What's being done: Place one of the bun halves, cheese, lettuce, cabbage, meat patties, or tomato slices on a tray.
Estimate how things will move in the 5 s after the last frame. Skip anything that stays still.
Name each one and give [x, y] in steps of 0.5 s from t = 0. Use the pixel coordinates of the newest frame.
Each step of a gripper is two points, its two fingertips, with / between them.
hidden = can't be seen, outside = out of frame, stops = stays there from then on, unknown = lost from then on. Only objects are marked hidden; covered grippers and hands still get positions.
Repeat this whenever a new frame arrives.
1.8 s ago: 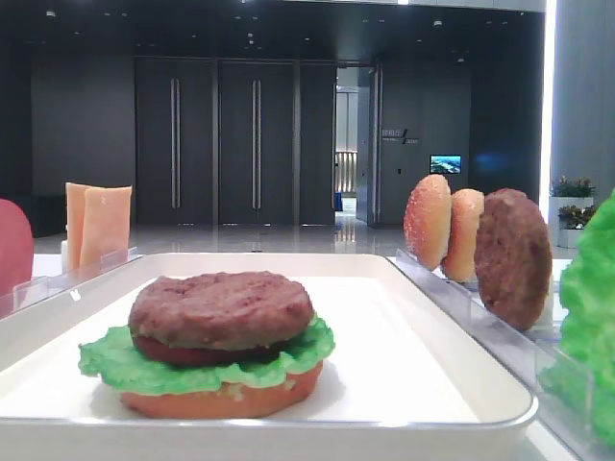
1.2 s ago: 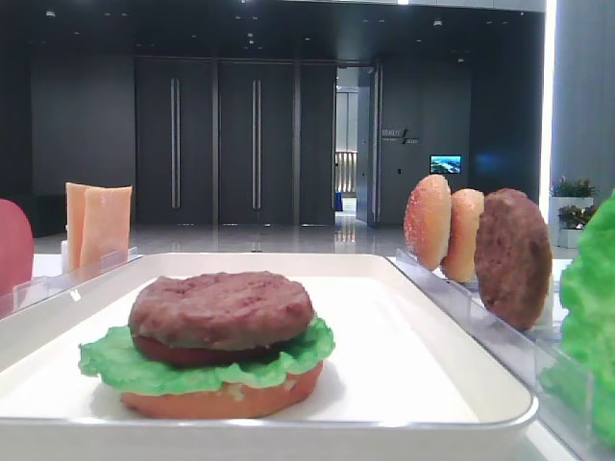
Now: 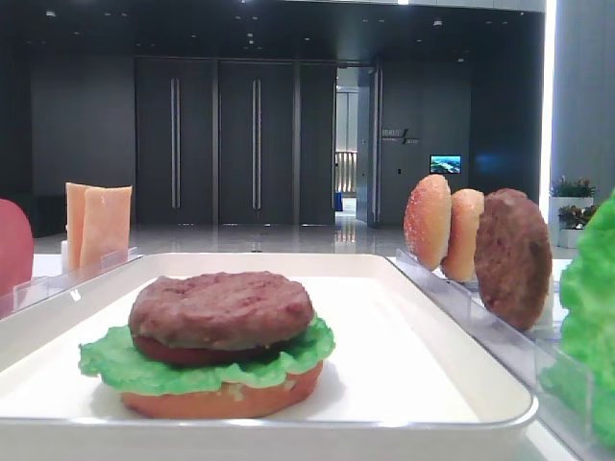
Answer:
robot's left gripper: outside outside outside outside outside outside outside outside outside/[5, 128] [32, 145]/[108, 151] [98, 181]/[172, 180]

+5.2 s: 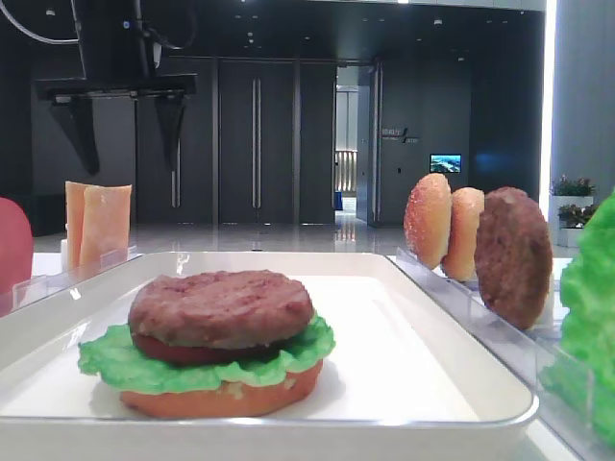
orange cheese slice: [106, 231] [106, 232] [111, 233] [112, 238] [112, 238] [112, 238] [114, 237] [114, 237] [112, 235] [111, 232] [109, 203]
robot's left gripper: [99, 188]/[173, 187] [108, 198]/[180, 195] [116, 228]/[181, 225] [111, 231]/[154, 231] [111, 231]/[154, 231] [106, 231]/[149, 232] [99, 231]/[142, 232] [98, 243]/[141, 244] [109, 244]/[128, 245] [112, 244]/[116, 244] [119, 213]/[122, 213]

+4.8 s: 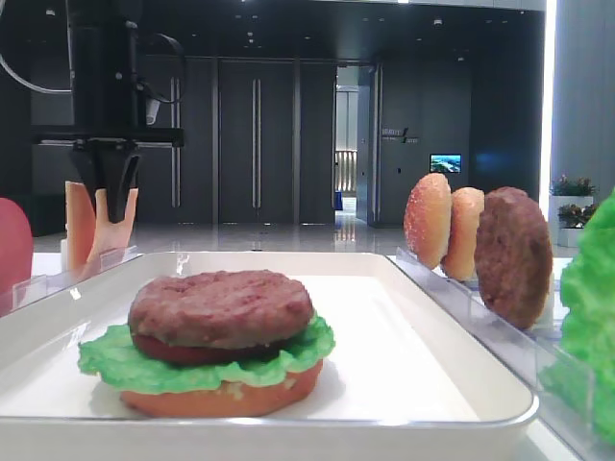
orange cheese slice: [111, 230] [108, 163] [111, 98] [122, 57] [133, 16] [143, 26] [152, 70] [181, 132] [211, 194] [207, 230] [205, 244]
robot's left gripper: [114, 239]/[117, 239] [112, 177]/[115, 177] [97, 104]/[101, 103] [74, 53]/[78, 51] outside [57, 38]/[61, 34] [126, 122]/[131, 117] [190, 212]/[194, 207] [213, 256]/[217, 251] [205, 289]/[209, 283] [201, 307]/[205, 302]

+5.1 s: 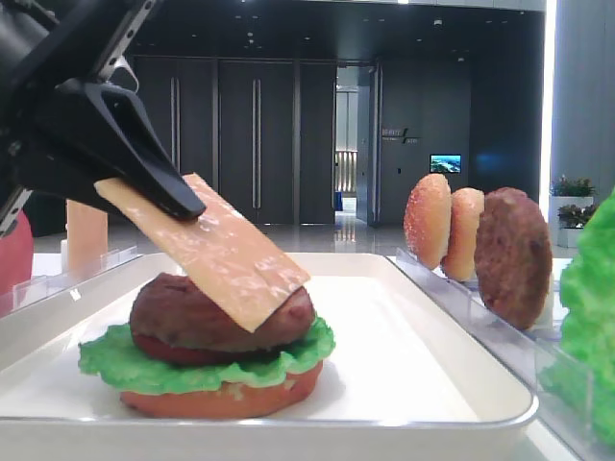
orange cheese slice: [206, 246] [198, 255] [186, 283] stops
robot's left gripper: [201, 307]/[205, 302] [184, 329]/[214, 292] [123, 372]/[200, 293] [61, 329]/[146, 266] outside outside outside outside stops

